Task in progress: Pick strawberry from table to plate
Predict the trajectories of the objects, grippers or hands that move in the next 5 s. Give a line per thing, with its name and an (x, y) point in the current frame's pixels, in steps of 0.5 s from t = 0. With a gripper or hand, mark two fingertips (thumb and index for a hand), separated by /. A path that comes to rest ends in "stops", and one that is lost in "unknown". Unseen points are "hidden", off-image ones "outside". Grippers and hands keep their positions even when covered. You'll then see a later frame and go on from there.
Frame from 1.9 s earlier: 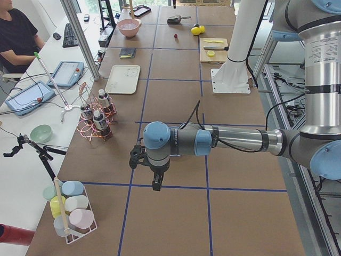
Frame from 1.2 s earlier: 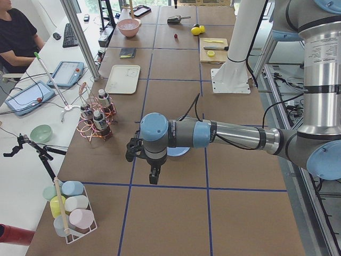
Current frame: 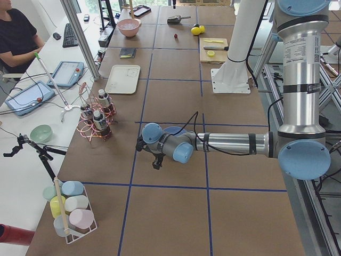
blue plate: (175, 142) (175, 142) (174, 139) (171, 126) (168, 114) (168, 100) (173, 85) (175, 76) stops
black computer mouse: (56, 36) (56, 37) (55, 38) (55, 40) (54, 42) stops
robot's left gripper: (160, 165)/(167, 150) (164, 162)/(170, 148) (166, 161)/(171, 148) (167, 157)/(169, 151) (164, 142)/(165, 141) (165, 106)/(166, 106) (175, 86)/(175, 85) (176, 86)/(176, 86) (176, 88)/(176, 87) (176, 90)/(176, 84) (175, 89)/(175, 80)
robot's right gripper: (176, 10)/(175, 6) (176, 11)/(175, 7) (176, 11)/(175, 7) (176, 11)/(175, 7) (176, 11)/(175, 8) (176, 11)/(175, 8) (175, 11)/(175, 8) (175, 11)/(175, 8) (176, 13)/(175, 10) (177, 16)/(176, 13) (177, 27)/(177, 22)

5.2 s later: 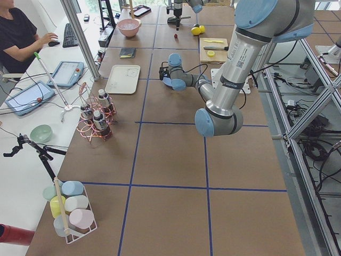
red strawberry: (176, 36) (176, 36) (176, 36) (176, 36) (175, 40) (175, 47) (174, 55) hidden hidden hidden hidden
person's hand: (55, 39)/(58, 37) (62, 33)/(66, 31) (66, 30)/(70, 29) (58, 38)/(63, 38) (54, 42)/(60, 42) stops
robot's left gripper: (175, 89)/(175, 80) (175, 89)/(175, 80) (175, 90)/(176, 80) (175, 90)/(176, 80) (175, 90)/(176, 80) (175, 89)/(175, 79) (165, 93)/(166, 83) (161, 99)/(161, 89) stops
robot's right gripper: (178, 32)/(178, 27) (179, 38)/(179, 33) (176, 39)/(176, 35) (176, 39)/(176, 35) (176, 39)/(177, 36) (176, 39)/(176, 38) (173, 52)/(174, 51) (172, 74)/(174, 72) (173, 79)/(174, 78) (174, 80)/(176, 78) (174, 80)/(177, 76)

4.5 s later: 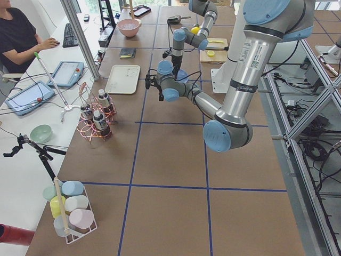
robot's left gripper: (161, 100)/(162, 89) (161, 99)/(162, 88) (161, 98)/(162, 86) (155, 107)/(158, 96) (141, 126)/(149, 115) (125, 153)/(137, 140) (138, 171)/(149, 155) (145, 179)/(154, 162) (147, 180)/(153, 162) (148, 178)/(155, 161) (151, 175)/(158, 157)
robot's right gripper: (174, 80)/(176, 78) (174, 80)/(177, 77) (171, 69)/(176, 65) (164, 47)/(169, 43) (166, 29)/(167, 25) (170, 17)/(170, 13) (172, 11)/(171, 7) stops

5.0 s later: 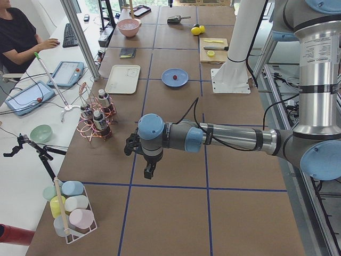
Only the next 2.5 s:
robot's left gripper: (151, 175)/(158, 157) (152, 175)/(158, 157) (158, 181)/(164, 162) (159, 182)/(165, 163) (158, 184)/(163, 166) (158, 189)/(163, 170)

